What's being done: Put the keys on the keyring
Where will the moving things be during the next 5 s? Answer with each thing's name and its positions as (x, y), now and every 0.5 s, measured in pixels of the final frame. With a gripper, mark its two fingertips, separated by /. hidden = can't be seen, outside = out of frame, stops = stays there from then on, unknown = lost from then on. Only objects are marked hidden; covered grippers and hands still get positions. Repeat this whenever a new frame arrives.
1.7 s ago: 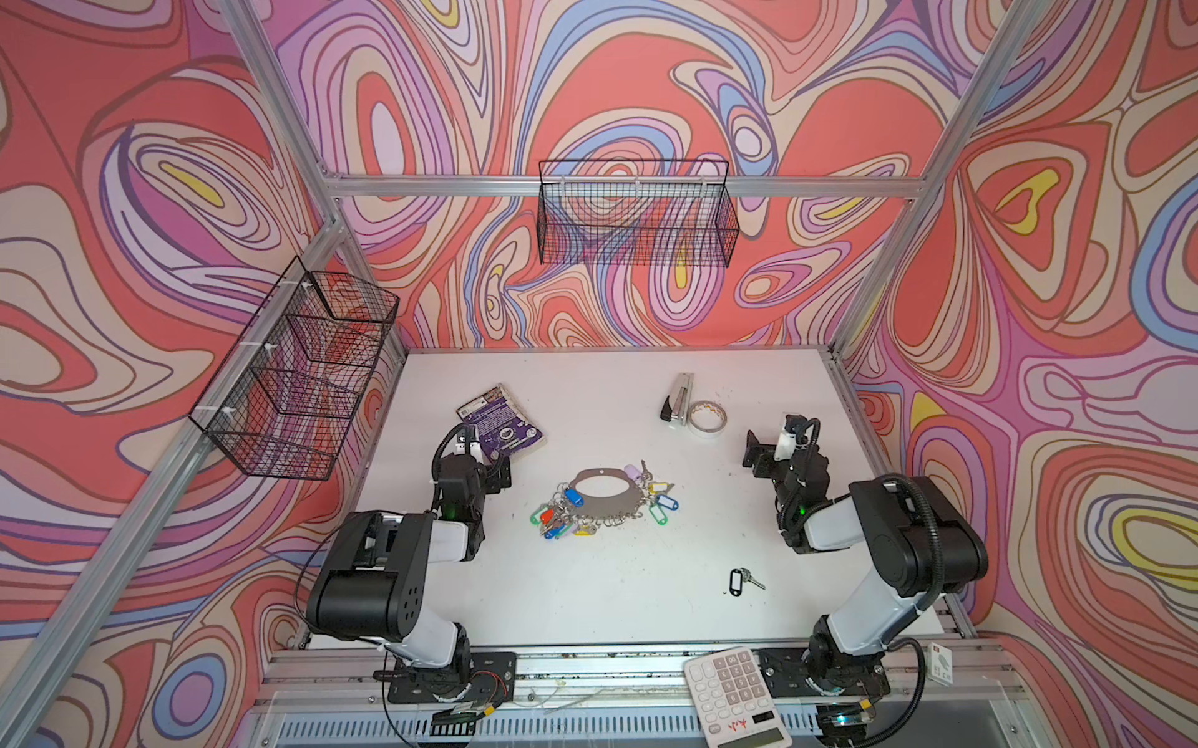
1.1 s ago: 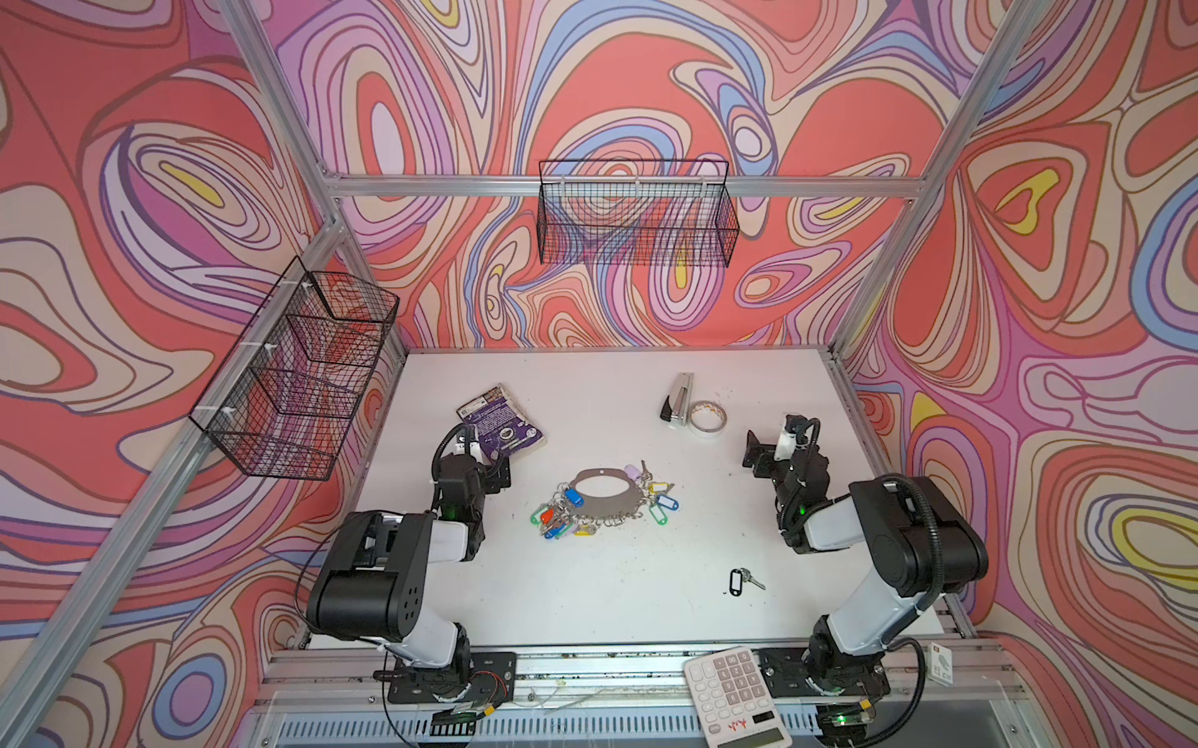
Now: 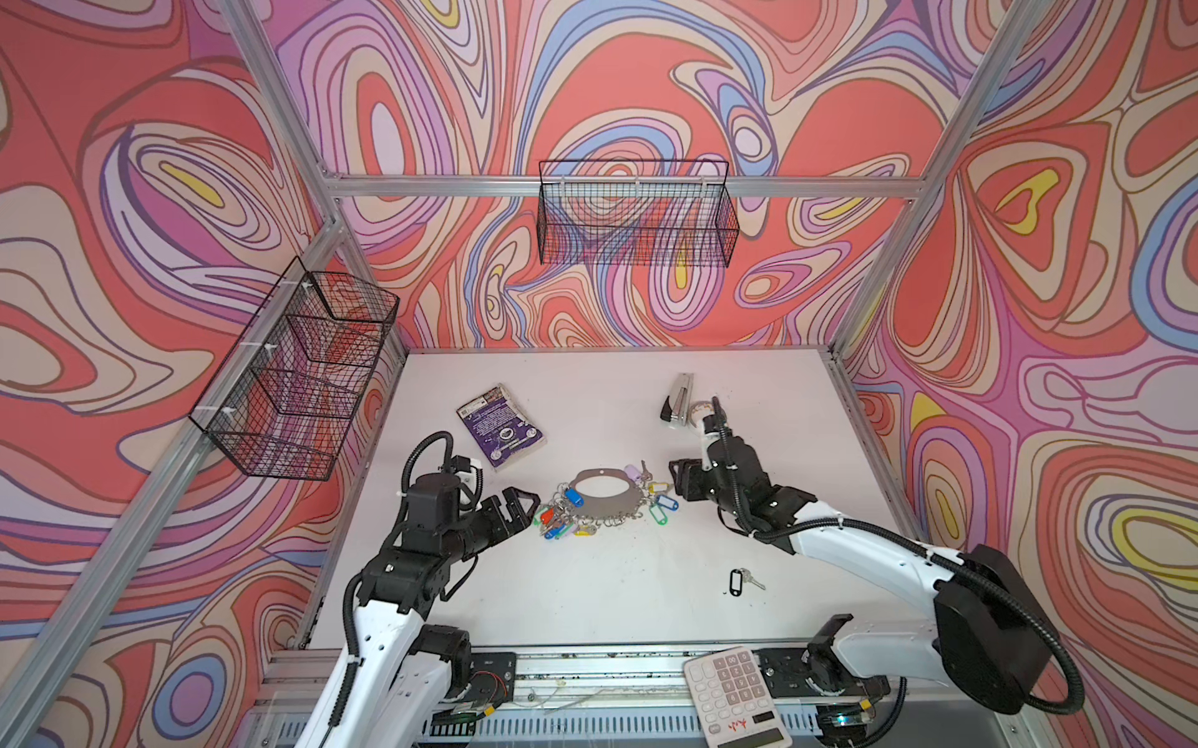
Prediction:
robot's left gripper: (504, 517)/(536, 499) (531, 503)/(563, 493) stops
robot's right gripper: (671, 464)/(698, 463) (639, 516)/(654, 506) (638, 518)/(650, 509) (639, 518)/(647, 511) (639, 518)/(647, 511) (637, 517)/(646, 509) (640, 511)/(645, 507) (636, 509)/(639, 506) (630, 509)/(636, 505) stops

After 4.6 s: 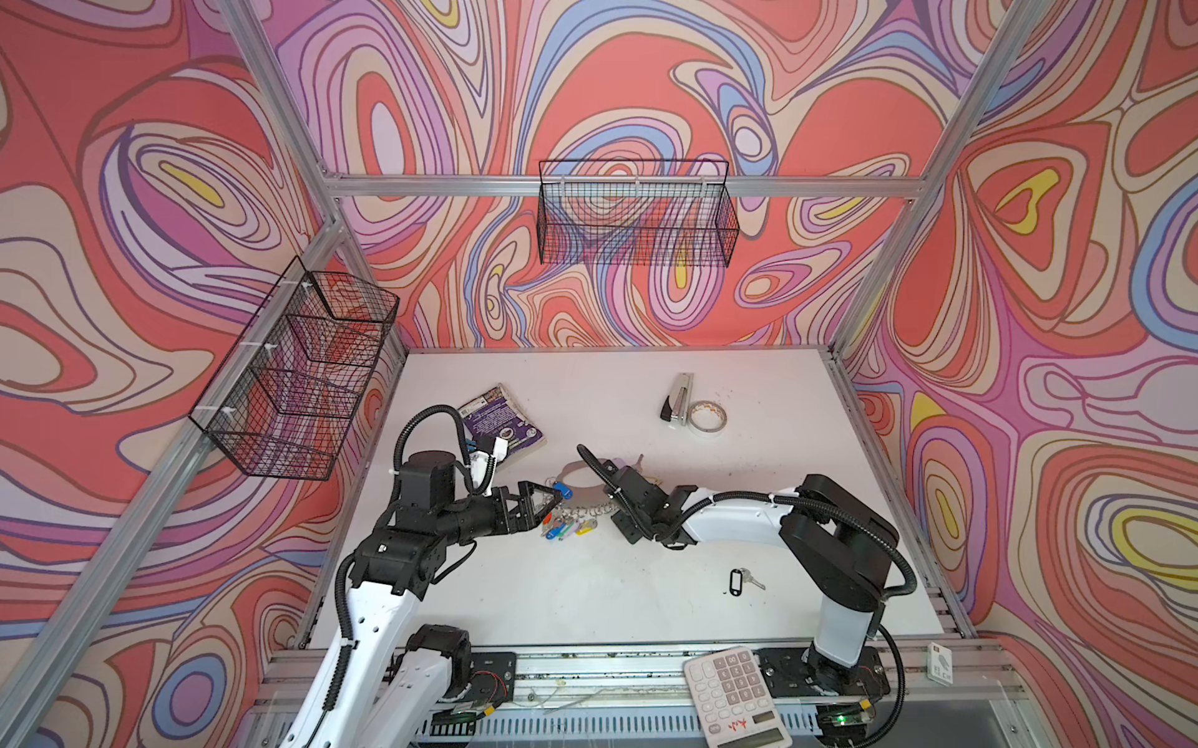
robot's left gripper: (527, 501)/(559, 495) (527, 500)/(559, 495) (527, 501)/(559, 496) (527, 500)/(559, 496) (526, 499)/(559, 495) (527, 503)/(559, 499) (551, 536)/(579, 534) (566, 545)/(593, 548) (558, 540)/(596, 548) (572, 549)/(598, 554) (594, 565)/(614, 567)
robot's right gripper: (629, 508)/(629, 508) (625, 508)/(633, 501) (621, 506)/(628, 500) (624, 502)/(627, 499) (622, 498)/(622, 498) (627, 505)/(627, 505) (626, 535)/(626, 535) (621, 543)/(621, 543) (612, 545)/(616, 545) (609, 538)/(616, 536) (638, 492)/(663, 490)

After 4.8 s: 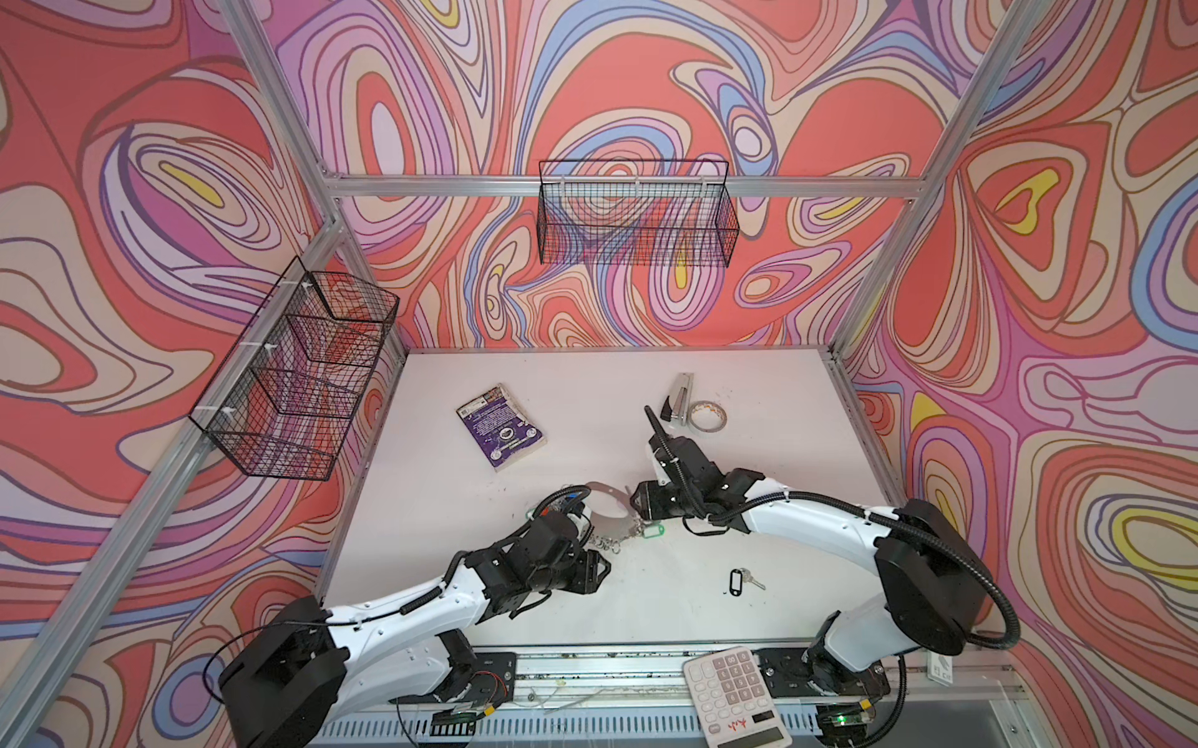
robot's left gripper: (589, 564)/(609, 567) (604, 557)/(622, 557) (612, 549)/(626, 548) (612, 553)/(626, 551) (614, 553)/(627, 550) (615, 544)/(626, 540) (615, 543)/(619, 541) (612, 541)/(612, 540) (615, 526)/(615, 526) (606, 505)/(607, 505) (598, 488)/(598, 488)
robot's right gripper: (630, 502)/(650, 500) (641, 492)/(677, 489) (644, 490)/(682, 486) (646, 490)/(684, 486) (647, 490)/(685, 485) (648, 489)/(685, 485) (648, 492)/(686, 487) (648, 495)/(686, 490) (648, 493)/(685, 488) (647, 479)/(682, 476) (642, 464)/(676, 460)

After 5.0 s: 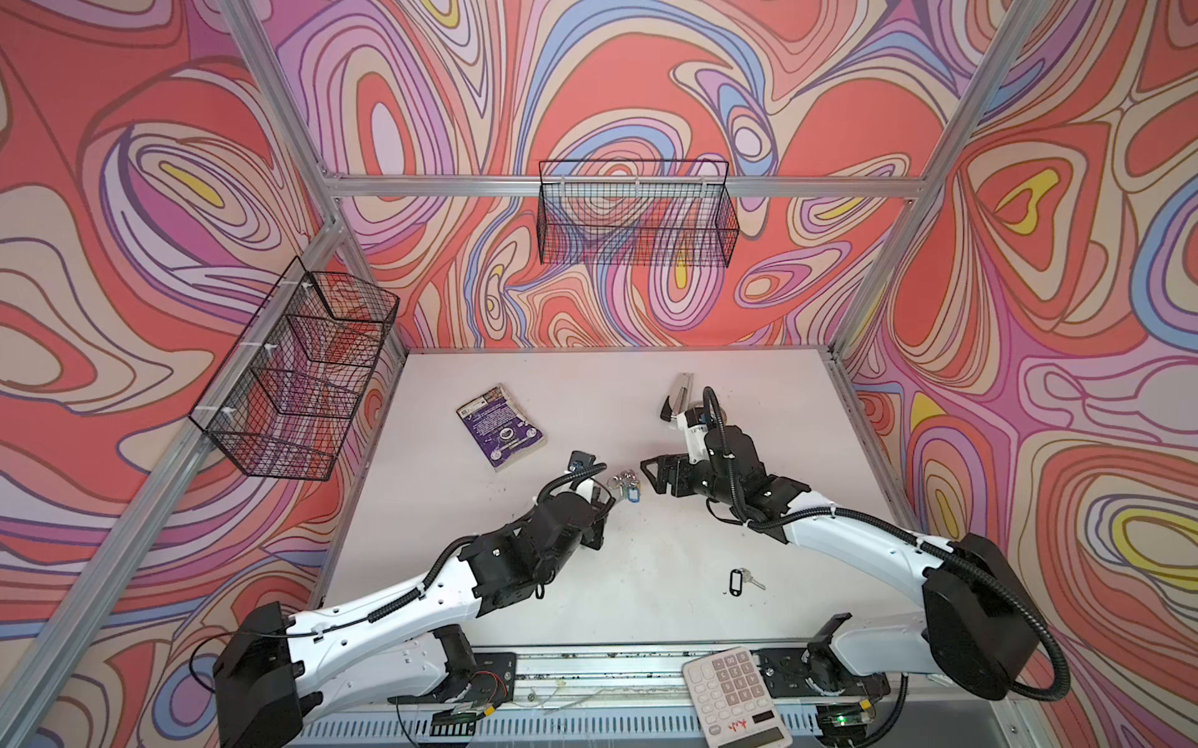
large metal keyring with colored tags: (593, 499) (606, 506) (604, 512) (601, 519) stops
robot's left gripper: (598, 489)/(598, 489) (613, 489)/(613, 489) (616, 507)/(617, 507) (614, 512)/(615, 512) (611, 515)/(611, 515) (610, 513)/(610, 513) (608, 504)/(609, 504) (612, 499)/(612, 499) stops
robot's right gripper: (642, 464)/(675, 460) (660, 460)/(692, 454) (651, 509)/(676, 485) (627, 527)/(645, 497) (623, 533)/(633, 516) (622, 526)/(624, 521) stops

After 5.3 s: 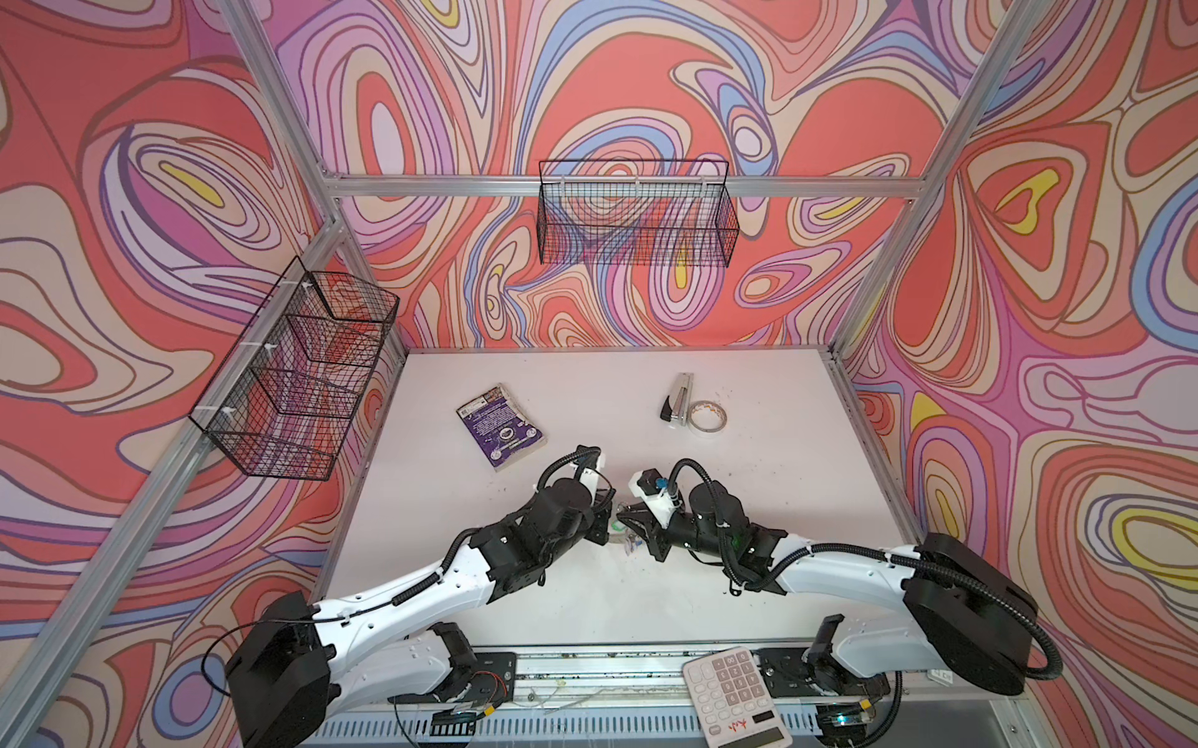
robot's left gripper: (608, 492)/(612, 493) (596, 492)/(613, 496) (573, 484)/(594, 483) (590, 487)/(610, 483) (597, 497)/(615, 492) stops

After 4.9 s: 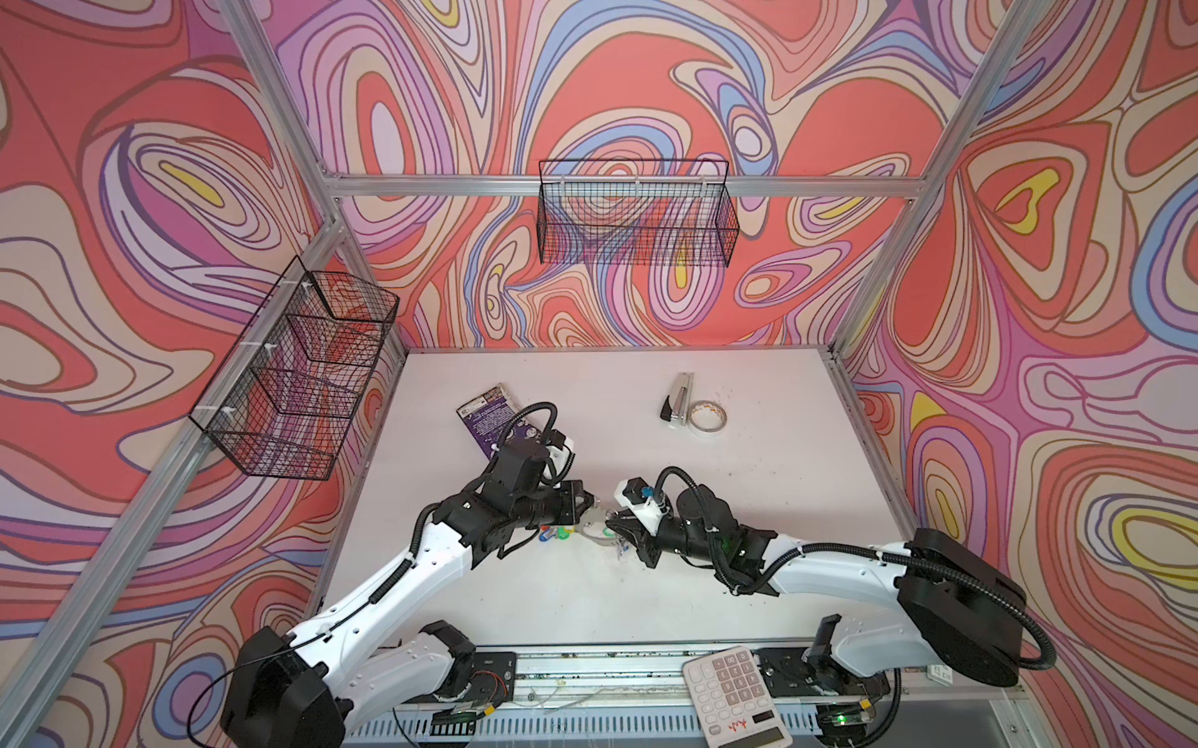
large metal keyring with colored tags: (586, 524) (592, 524) (605, 518) (606, 516) (613, 514) (623, 511) (633, 508) stops
robot's left gripper: (591, 498)/(591, 498) (602, 488)/(602, 488) (615, 476)/(615, 476) (618, 473)/(618, 473) (630, 471)/(630, 471) (636, 472)/(637, 473) (636, 477)/(636, 477) (633, 483)/(633, 483) stops
robot's right gripper: (608, 524)/(609, 521) (612, 516)/(613, 514) (620, 506)/(622, 504) (623, 501)/(625, 499) (629, 513)/(635, 507) (638, 512)/(656, 496) (667, 486)/(680, 478) (710, 485)/(731, 490) (742, 547)/(758, 558) (742, 567)/(752, 575) (745, 570)/(745, 570)

